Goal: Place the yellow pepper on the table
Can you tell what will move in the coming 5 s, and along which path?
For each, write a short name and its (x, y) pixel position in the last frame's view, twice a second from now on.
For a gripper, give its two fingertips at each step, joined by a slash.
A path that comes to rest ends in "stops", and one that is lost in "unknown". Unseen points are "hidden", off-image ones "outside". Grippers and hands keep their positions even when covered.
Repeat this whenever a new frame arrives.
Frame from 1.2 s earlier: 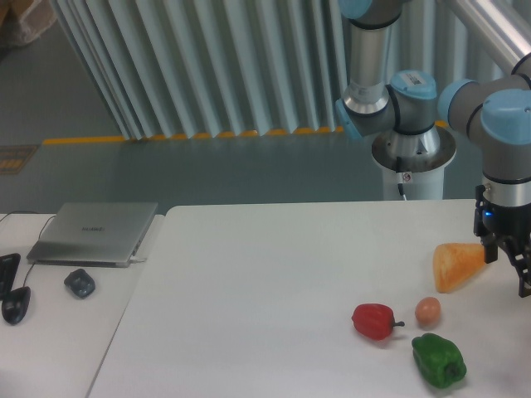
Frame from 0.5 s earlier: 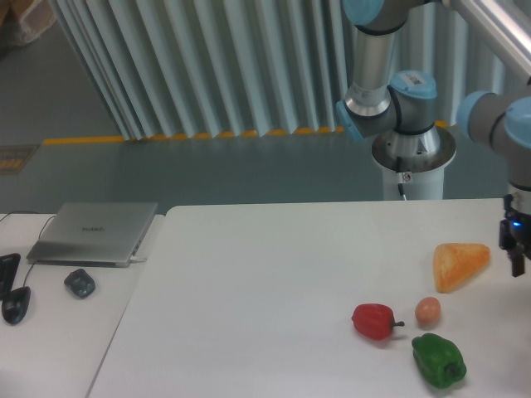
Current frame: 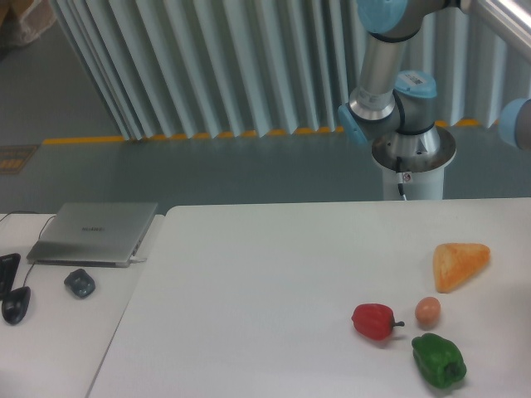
yellow bell pepper: hidden hidden hidden hidden hidden hidden hidden hidden (529, 284) (517, 295) (491, 315)
gripper: outside outside outside outside outside outside outside outside outside (517, 295)/(495, 280) (498, 329)/(475, 316)

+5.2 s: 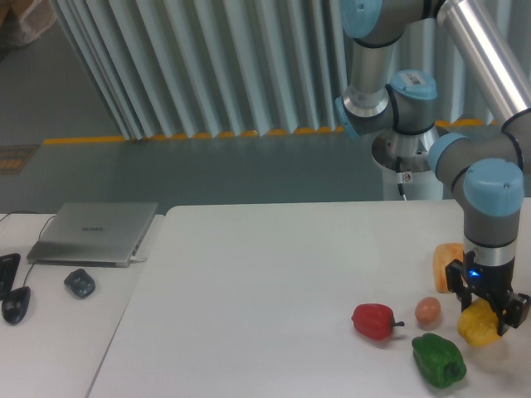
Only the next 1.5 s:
gripper: (496, 331)/(475, 319) (498, 332)/(473, 317) (511, 334)/(466, 308) outside/(506, 294)

